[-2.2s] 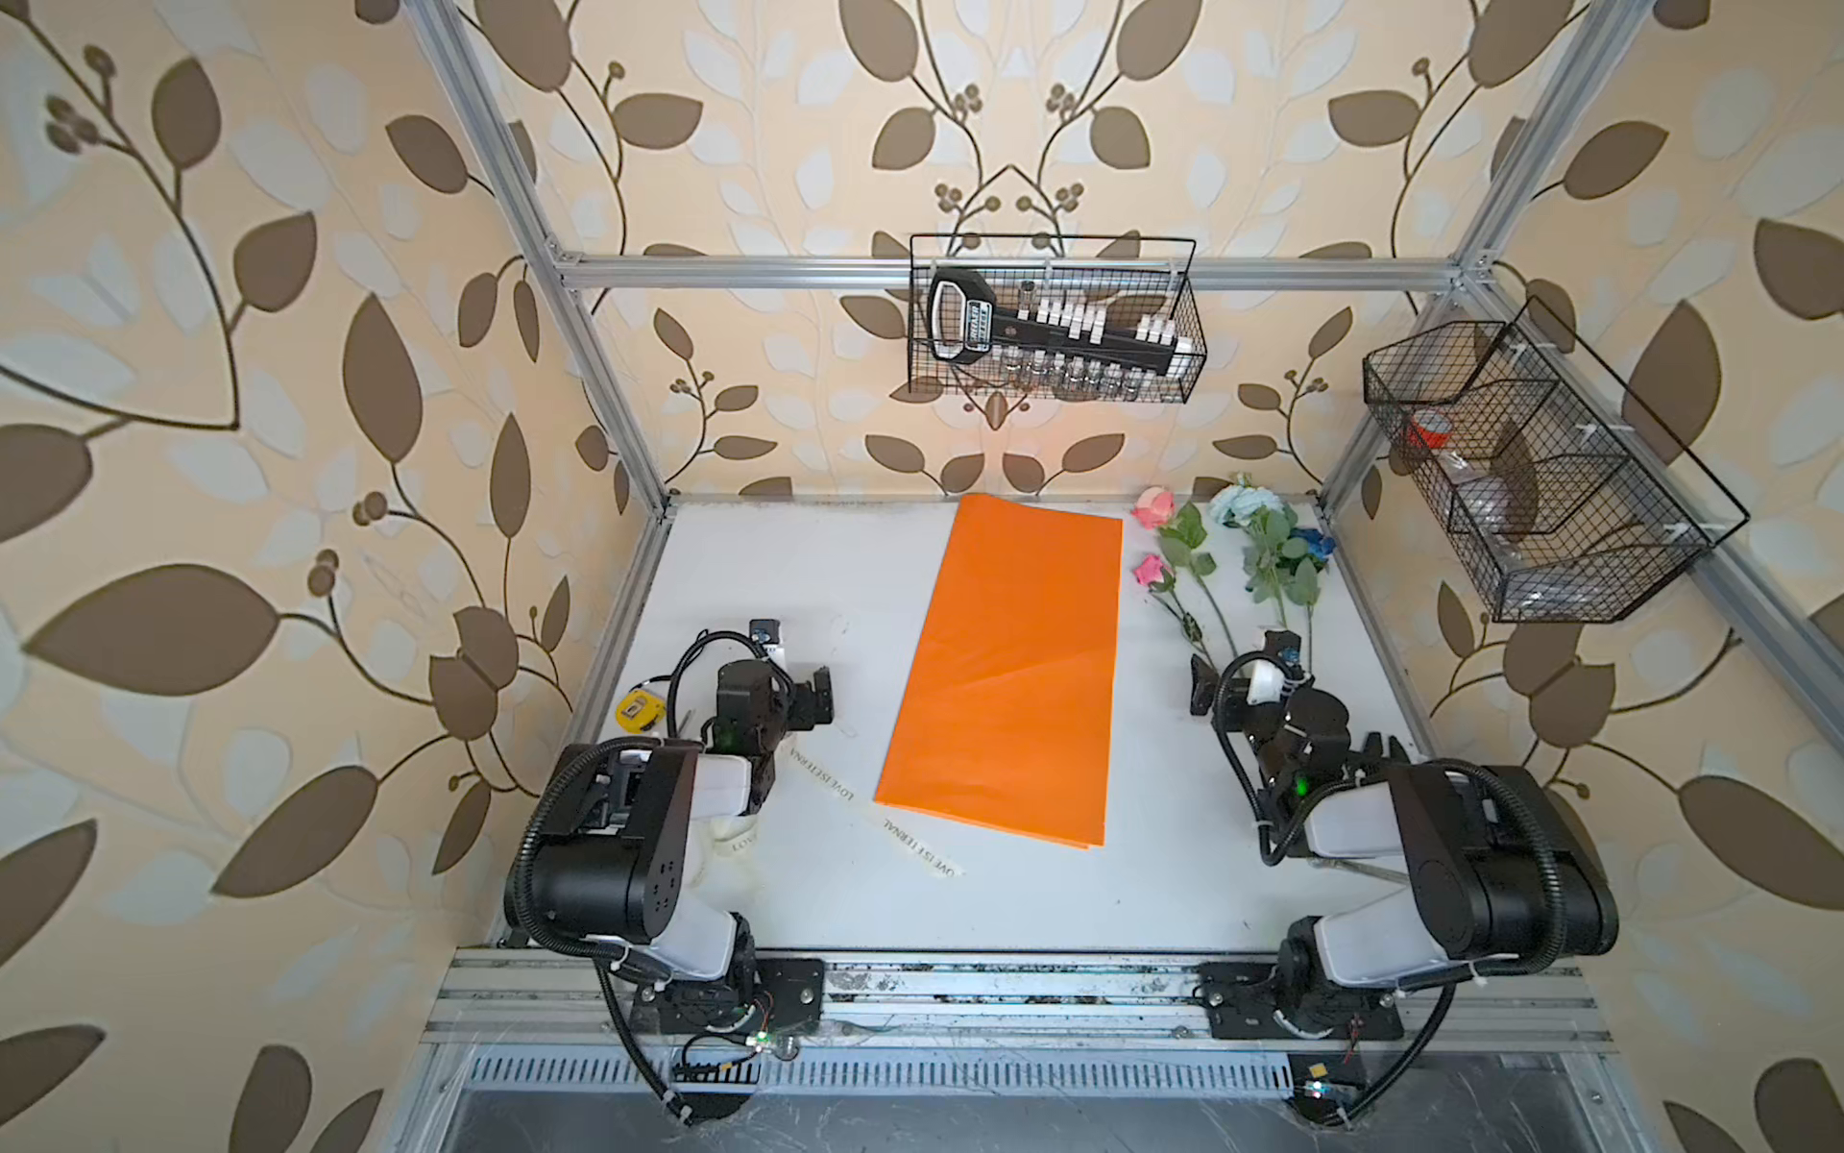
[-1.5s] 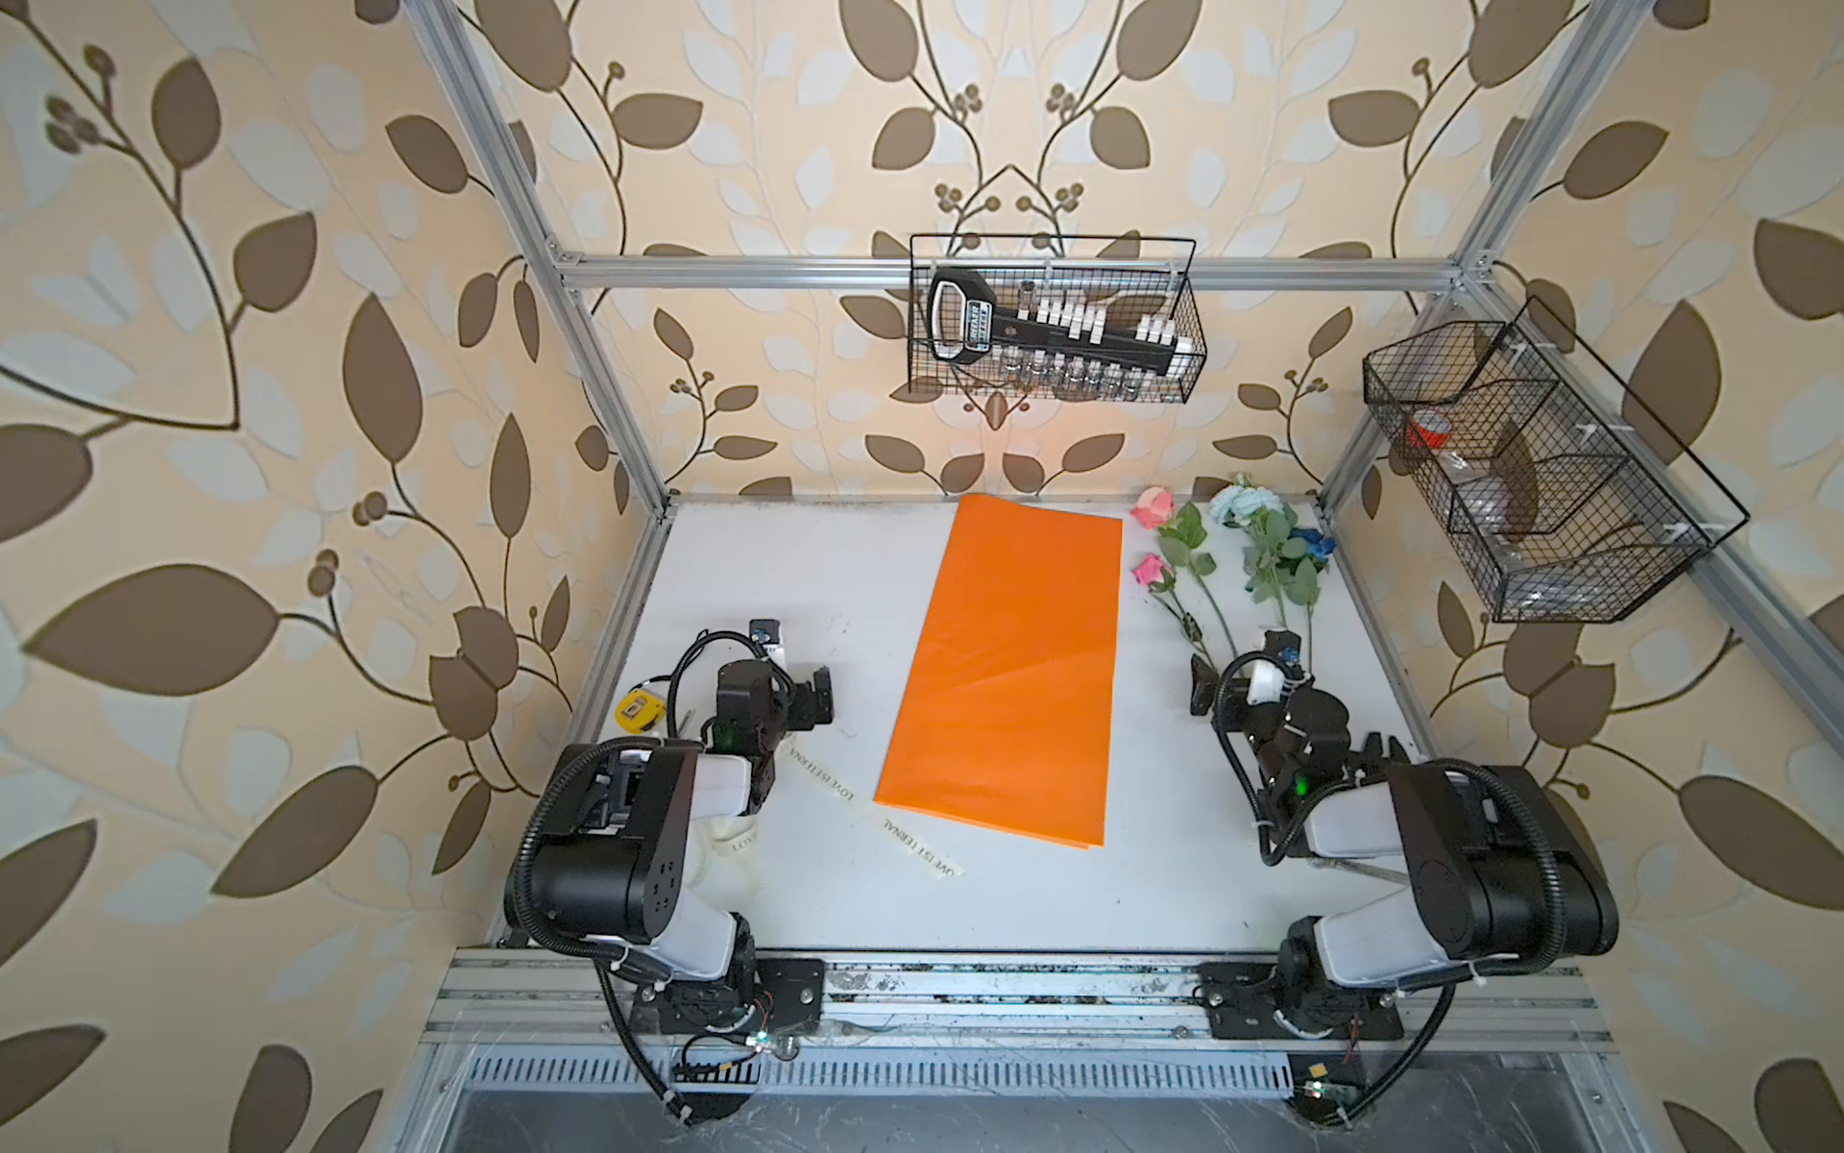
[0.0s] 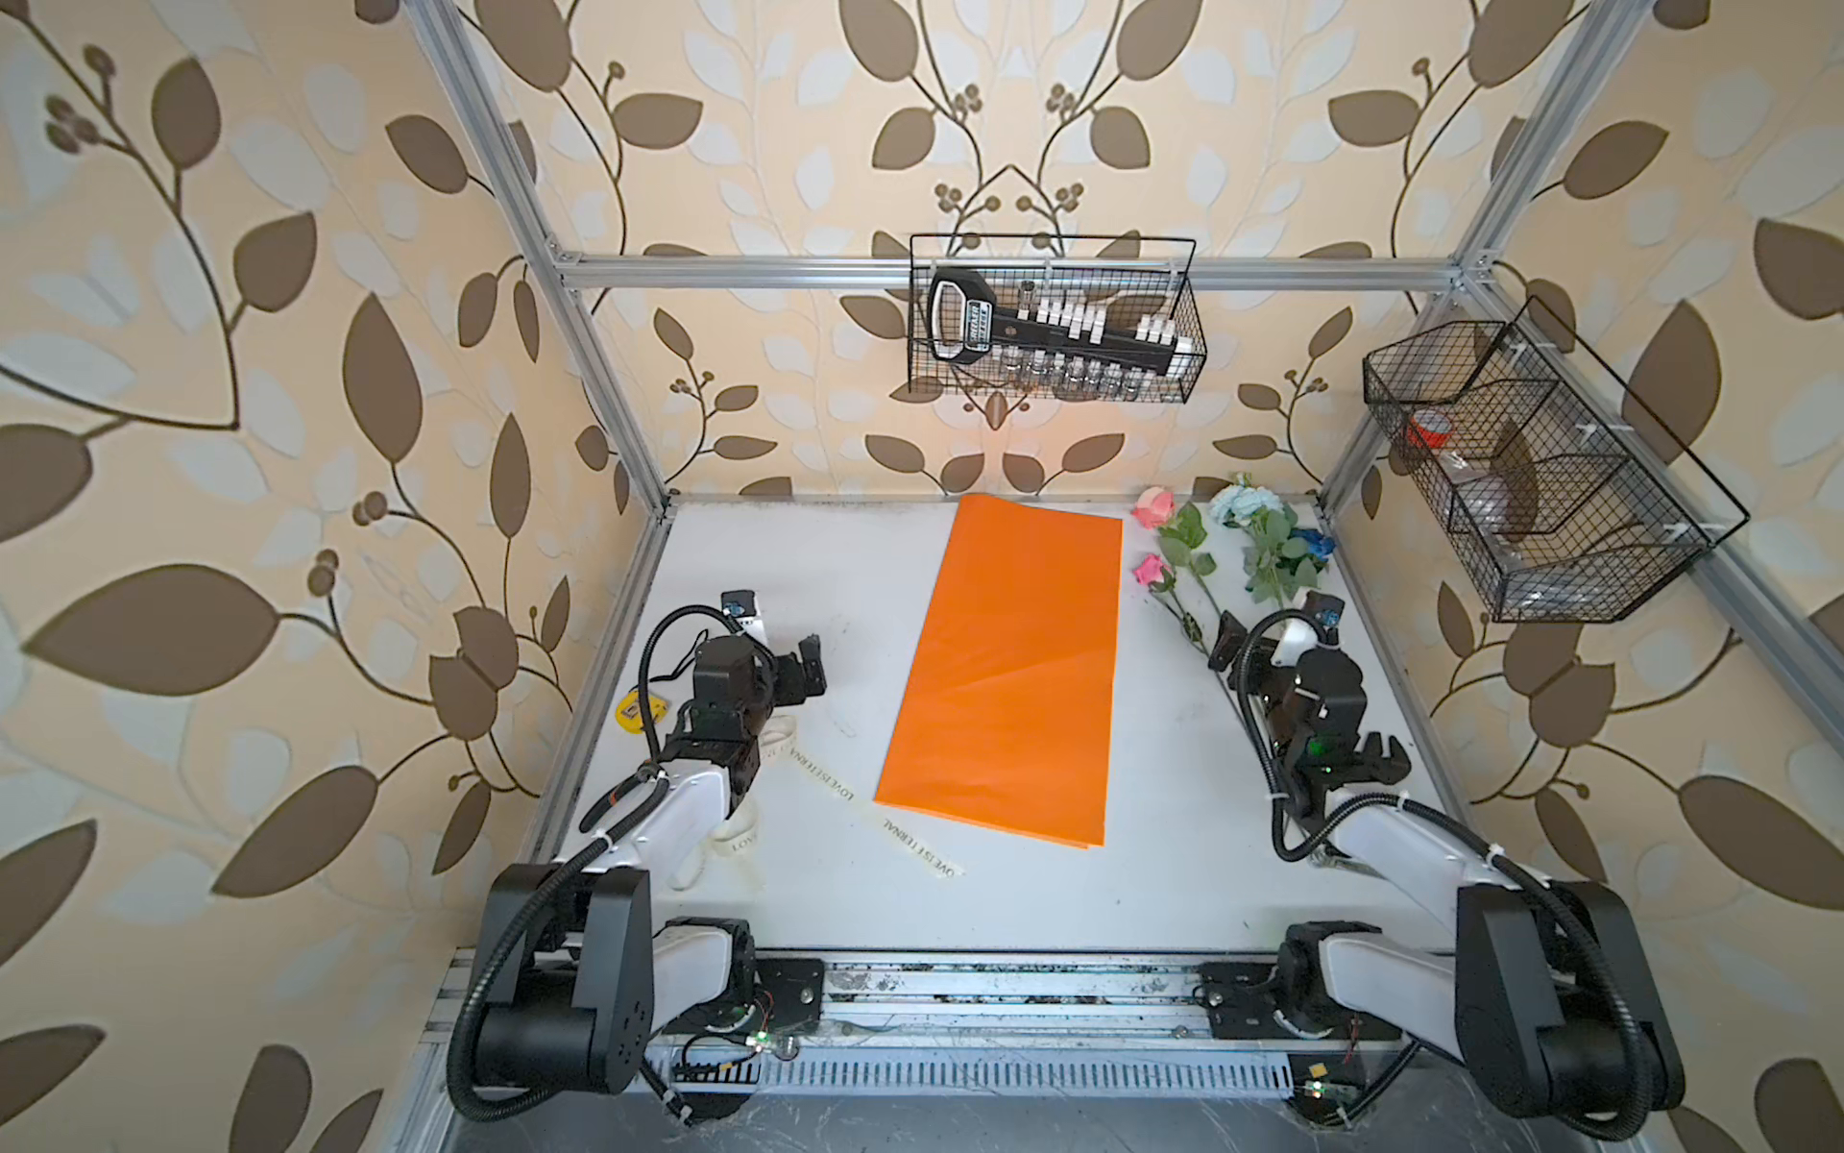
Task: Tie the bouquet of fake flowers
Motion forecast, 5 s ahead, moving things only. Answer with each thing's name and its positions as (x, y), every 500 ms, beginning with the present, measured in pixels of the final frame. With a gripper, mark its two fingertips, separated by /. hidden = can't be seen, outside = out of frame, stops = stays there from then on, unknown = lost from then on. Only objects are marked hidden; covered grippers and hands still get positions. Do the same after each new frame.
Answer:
robot's left gripper: (745, 649)/(814, 641) (850, 675)/(912, 668) (872, 721)/(929, 708) (895, 710)/(941, 701) (911, 711)/(953, 705) (912, 711)/(954, 705) (915, 719)/(963, 719) (1022, 756)/(1063, 832) (1029, 734)/(1058, 774) (1016, 715)/(1017, 716) (907, 664)/(909, 664)
robot's right gripper: (1225, 616)/(1297, 632) (1132, 661)/(1192, 682) (1085, 719)/(1137, 744) (1065, 704)/(1105, 728) (1054, 702)/(1085, 724) (1059, 703)/(1083, 723) (1077, 717)/(1078, 718) (1077, 701)/(1078, 702) (1080, 703)/(1082, 704) (1090, 641)/(1131, 661) (1117, 648)/(1172, 662)

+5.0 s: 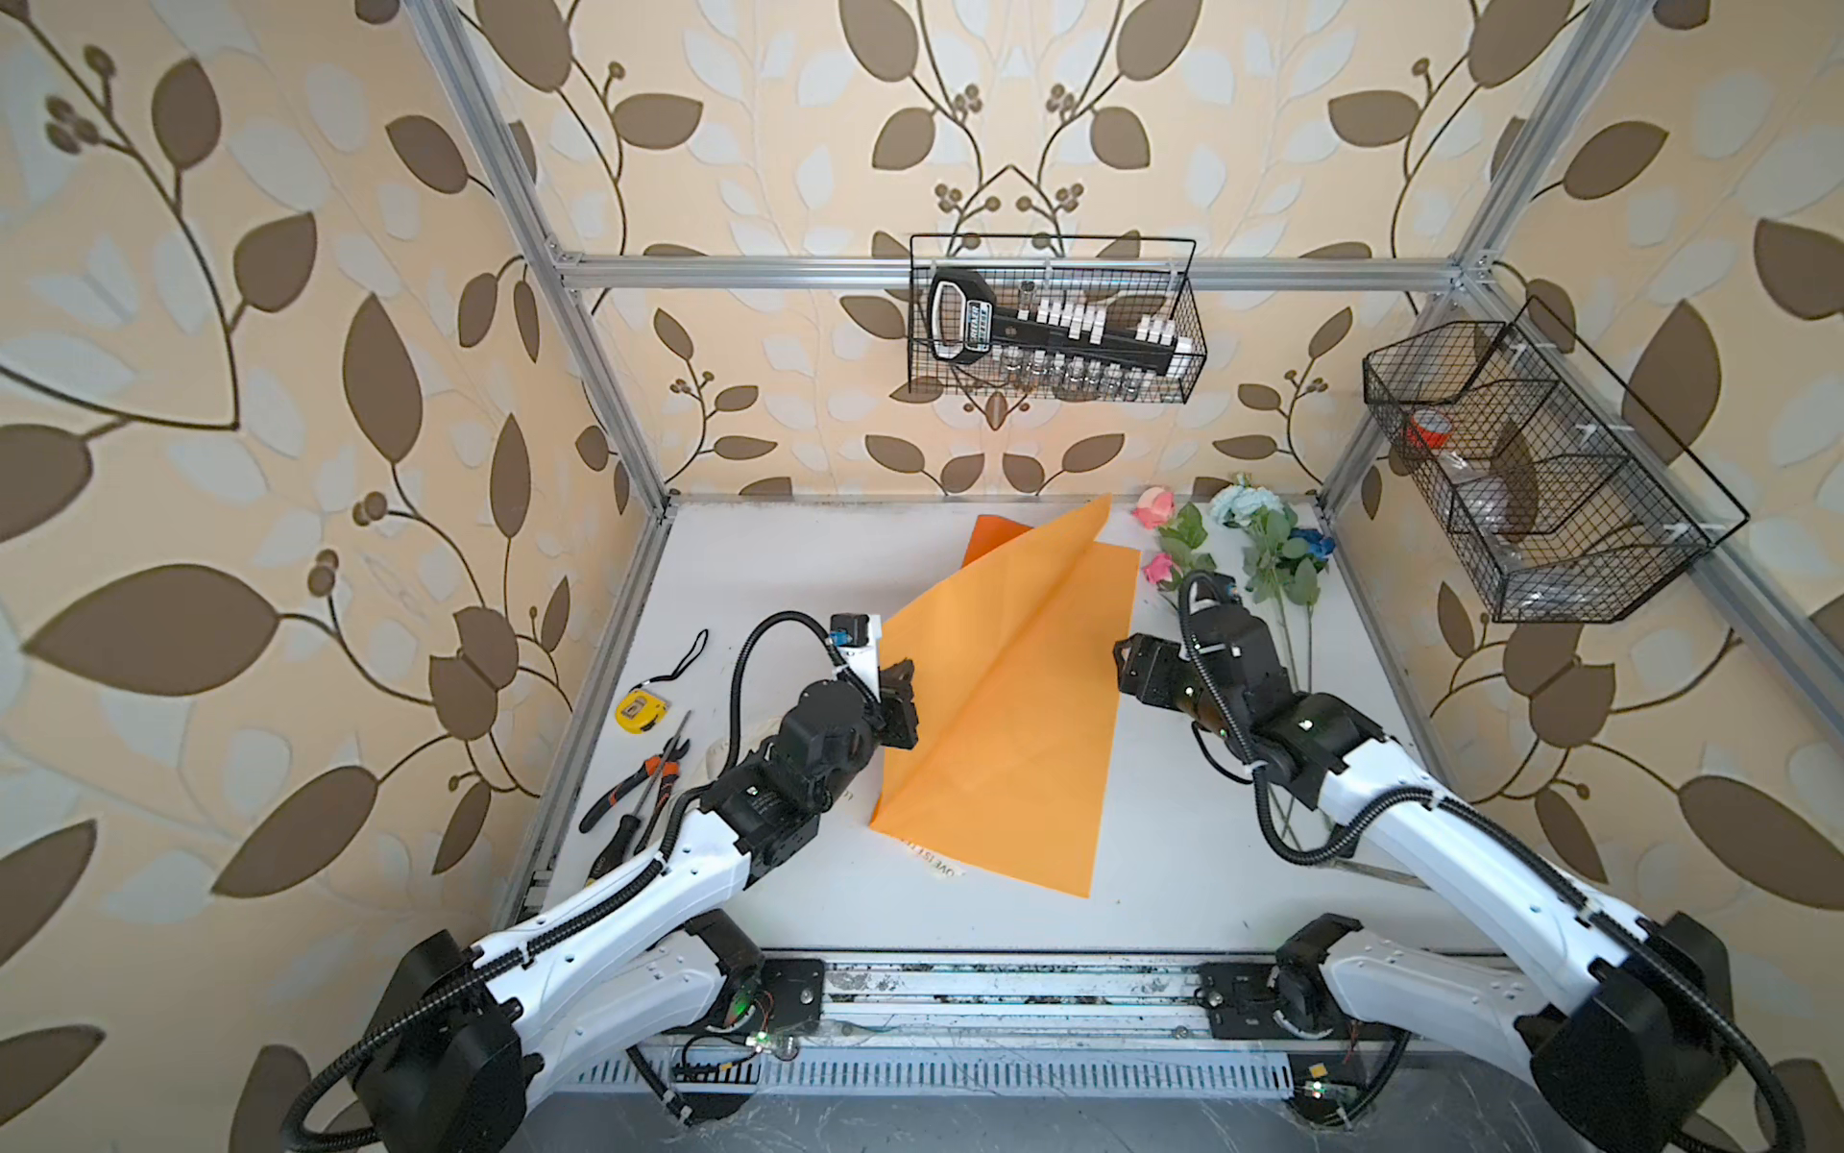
orange wrapping paper: (1006, 698) (988, 684) (970, 671) (962, 670) (969, 689) (977, 702) (991, 694) (987, 691) (982, 689) (982, 689) (996, 708)
small bright pink rose: (1219, 686) (1221, 686) (1223, 686) (1232, 693) (1250, 712) (1265, 727) stops
robot's left gripper: (907, 664)/(909, 664) (892, 658)/(893, 657) (889, 643)/(891, 643) (785, 619)/(787, 618) (761, 629)/(762, 628) (772, 641)/(774, 640) (805, 621)/(807, 620) (803, 624)/(826, 611) (822, 595)/(886, 580) (953, 632)/(1006, 638) (989, 672)/(1022, 676)
robot's right gripper: (1117, 648)/(1172, 662) (1068, 659)/(1105, 661) (1009, 672)/(1028, 672) (1055, 686)/(1068, 689) (1061, 726)/(1072, 730) (1070, 776)/(1081, 780) (1087, 791)/(1098, 796) (1134, 729)/(1154, 738) (1249, 669)/(1271, 682) (1249, 691)/(1270, 702) (1256, 694)/(1258, 695)

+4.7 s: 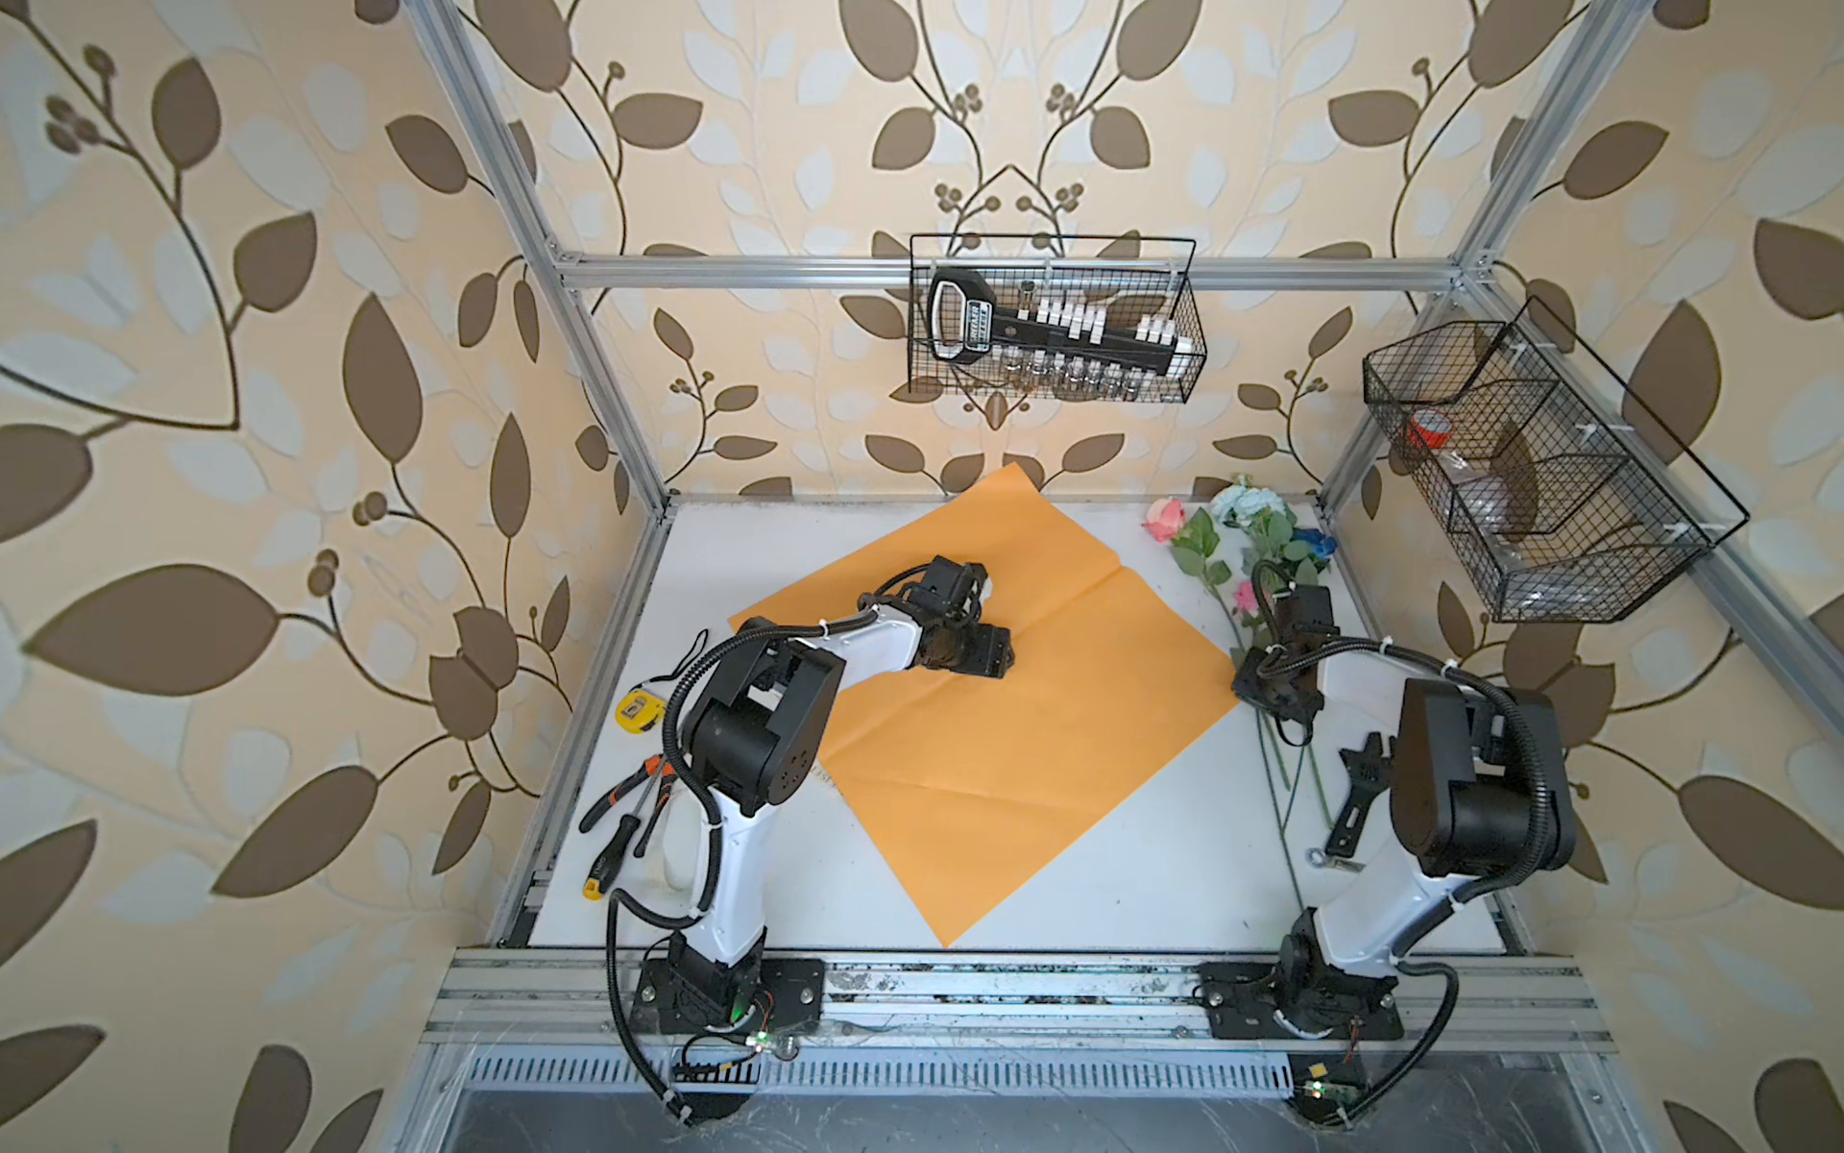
orange wrapping paper: (982, 689) (1006, 721) (1000, 735) stops
small bright pink rose: (1268, 729) (1256, 726) (1248, 721) (1092, 651) (1002, 607) (988, 615) stops
robot's left gripper: (967, 654)/(1011, 660) (1000, 692)/(1030, 697) (991, 705)/(1025, 712) (932, 643)/(997, 651) (874, 646)/(944, 643) (874, 655)/(942, 650) stops
robot's right gripper: (1251, 694)/(1263, 700) (1266, 680)/(1268, 682) (1245, 669)/(1247, 670) (1077, 599)/(1078, 599) (984, 553)/(986, 554) (981, 571)/(983, 572) (1024, 558)/(1041, 565) (1228, 596)/(1252, 607) (1249, 623)/(1274, 633) (1244, 622)/(1246, 623) (1221, 604)/(1223, 604)

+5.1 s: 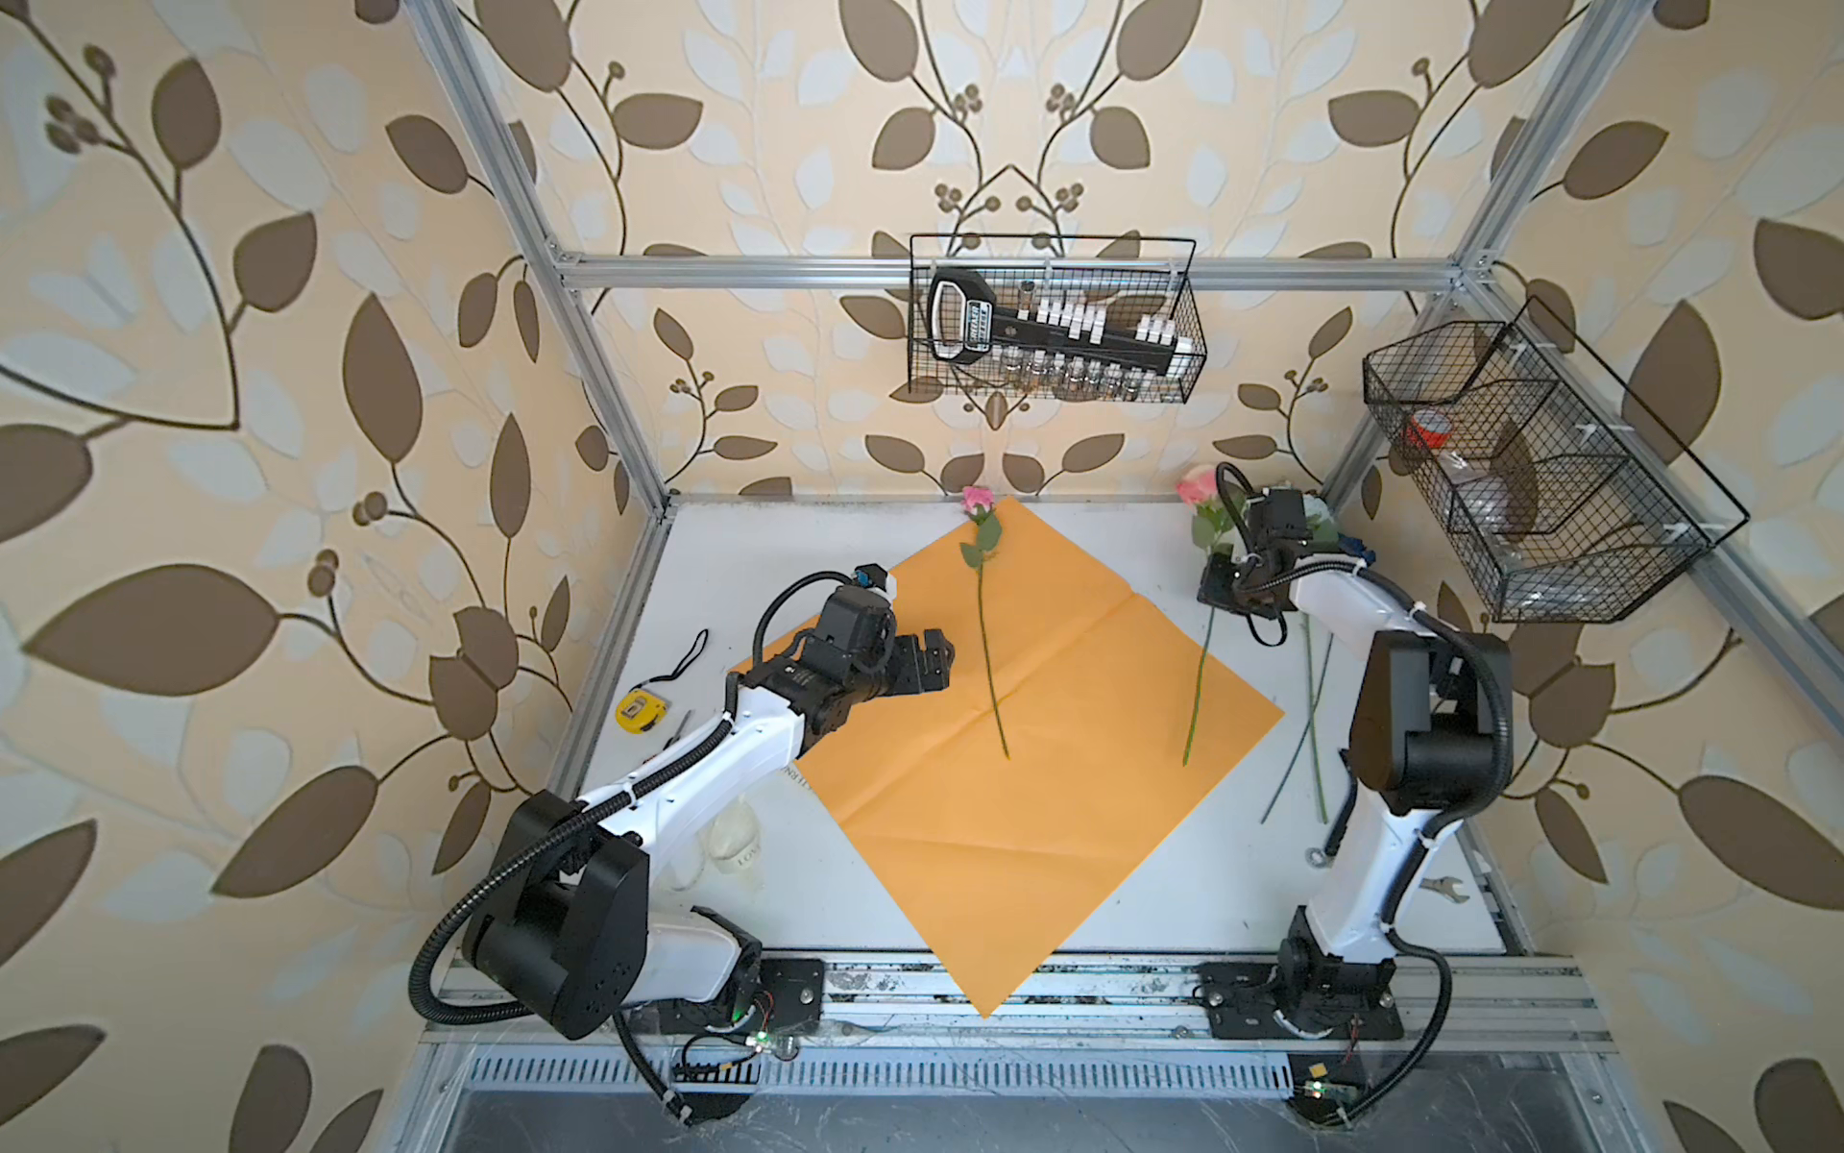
peach rose: (1207, 608) (1091, 610) (1029, 598) (1009, 602) stops
pale blue flower sprig: (1305, 646) (1305, 646) (1305, 646) (1305, 646) (1305, 646) (1305, 646) (1305, 646) (1304, 645) (1299, 640) (1294, 643) (1275, 613)
robot's right gripper: (1212, 593)/(1213, 594) (1089, 587)/(1091, 588) (1031, 584)/(1032, 585) (1012, 578)/(1018, 580) (1018, 563)/(1039, 569) (1269, 585)/(1295, 598) (1297, 648)/(1324, 661) (1296, 664)/(1322, 678) (1296, 661)/(1299, 662) (1293, 661)/(1295, 662) (1280, 622)/(1282, 623)

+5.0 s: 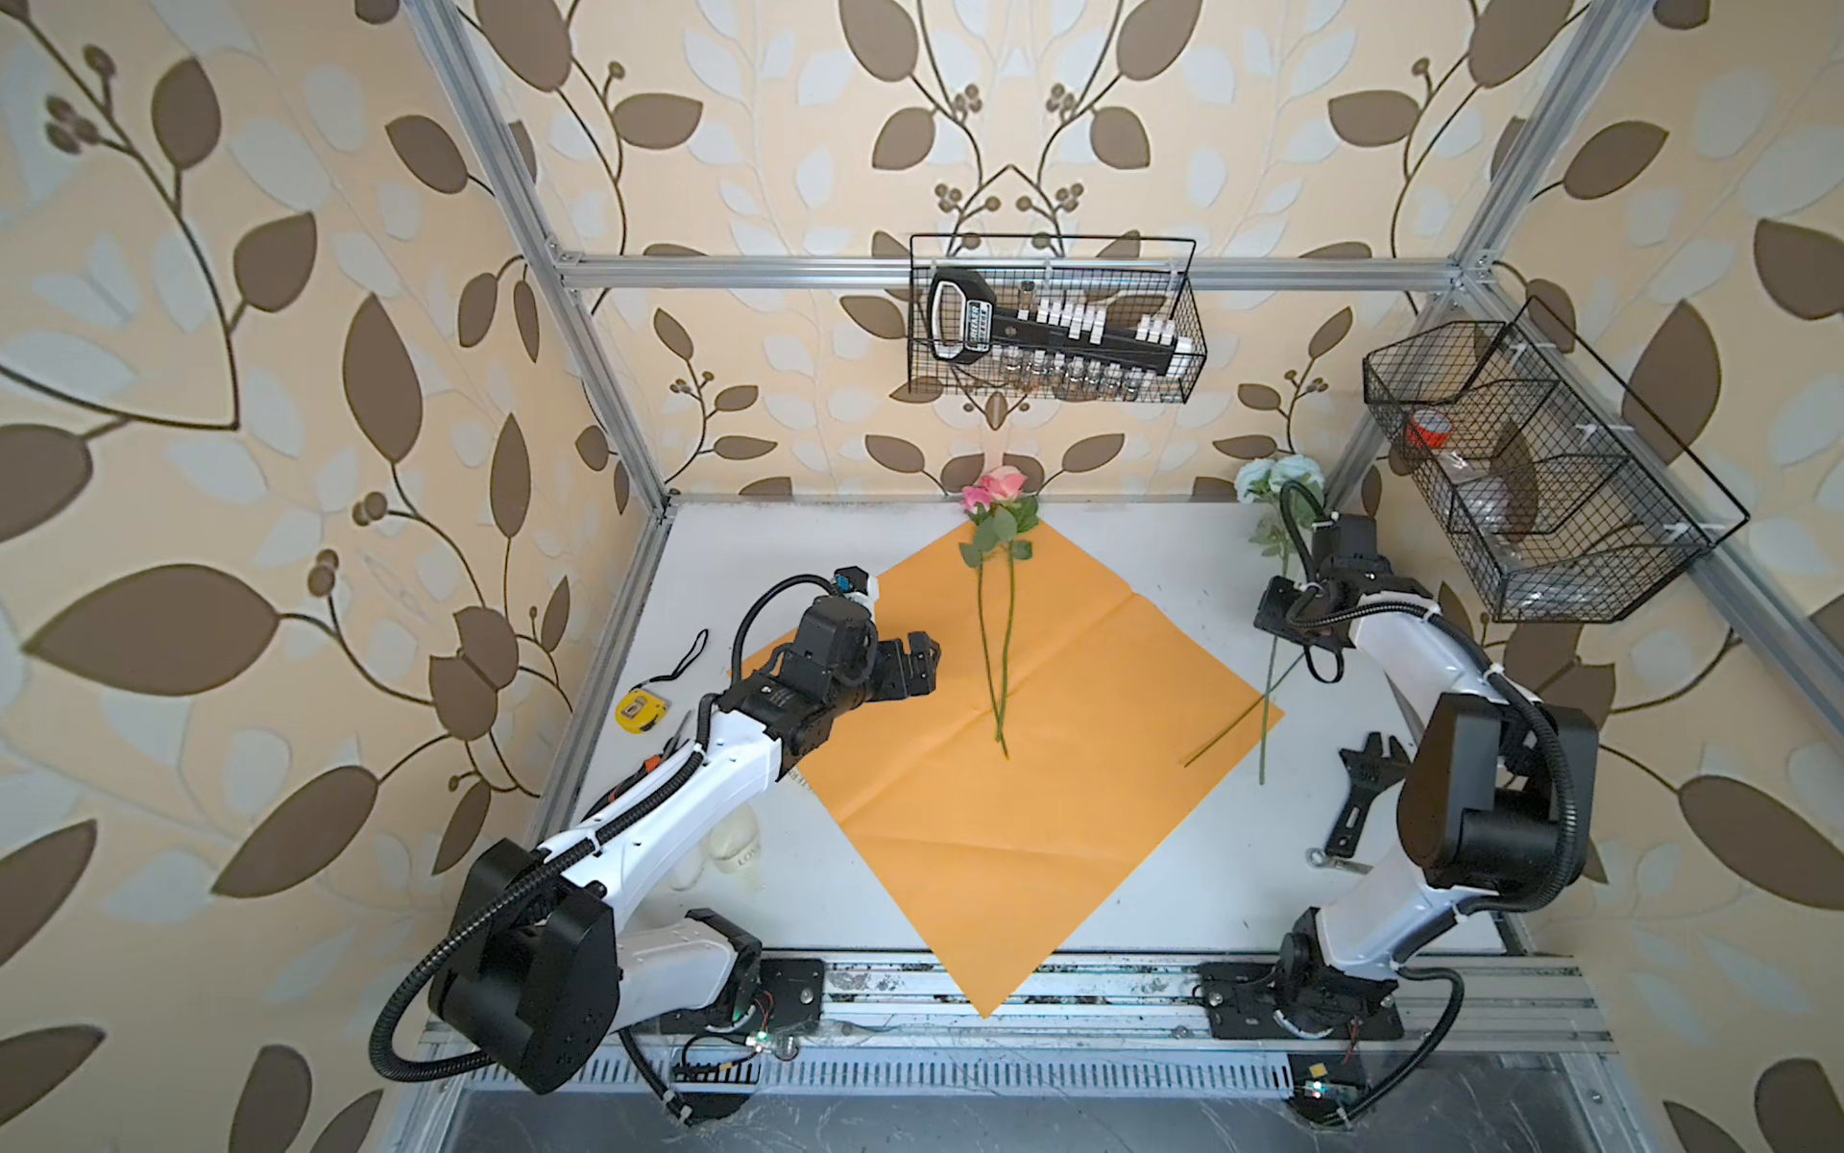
pale blue flower sprig: (1273, 611) (1155, 588) (1083, 597) (1029, 576) (1010, 595) (1001, 608) (1003, 614) stops
robot's right gripper: (1275, 619)/(1277, 619) (1157, 599)/(1159, 599) (1083, 608)/(1085, 608) (1025, 595)/(1027, 596) (998, 615)/(999, 616) (990, 627)/(1004, 632) (1006, 606)/(1031, 613) (1190, 647)/(1222, 664) (1215, 706)/(1249, 727) (1220, 729)/(1235, 738) (1239, 706)/(1240, 707)

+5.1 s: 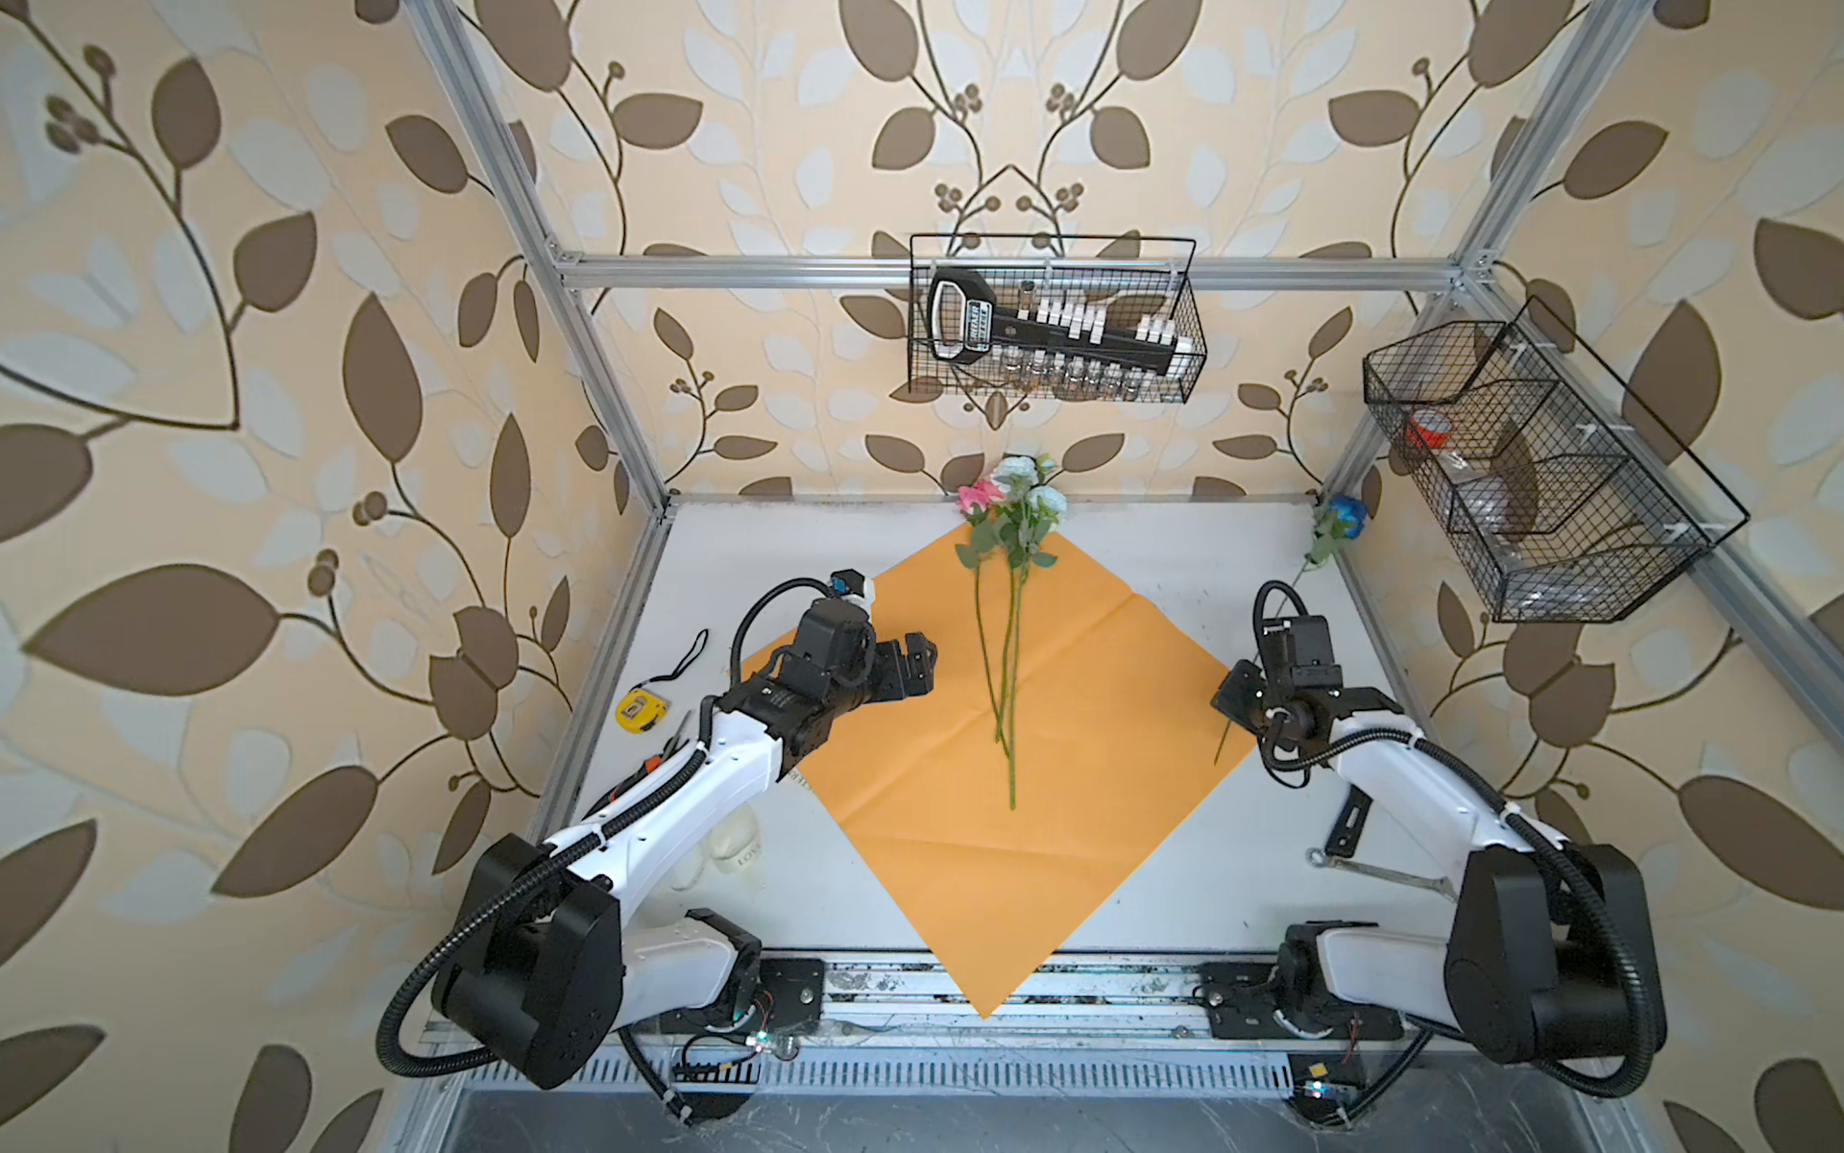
dark blue rose: (1279, 620) (1130, 620) (1000, 618) (1000, 605) (997, 614) stops
robot's left gripper: (867, 659)/(933, 651) (858, 664)/(924, 653) (858, 666)/(924, 654) (858, 666)/(924, 655) (859, 666)/(925, 654) (861, 686)/(926, 670) (841, 829)/(902, 794) (871, 901)/(923, 857) (903, 875)/(950, 838) (908, 866)/(956, 831) (920, 851)/(969, 818)
robot's right gripper: (1232, 699)/(1234, 700) (1054, 710)/(1056, 710) (1005, 710)/(1007, 710) (1000, 706)/(1001, 706) (991, 708)/(1005, 711) (985, 694)/(1011, 696) (1033, 769)/(1084, 759) (1045, 858)/(1099, 841) (1030, 877)/(1079, 851) (975, 1028)/(1011, 954) (988, 980)/(1025, 919)

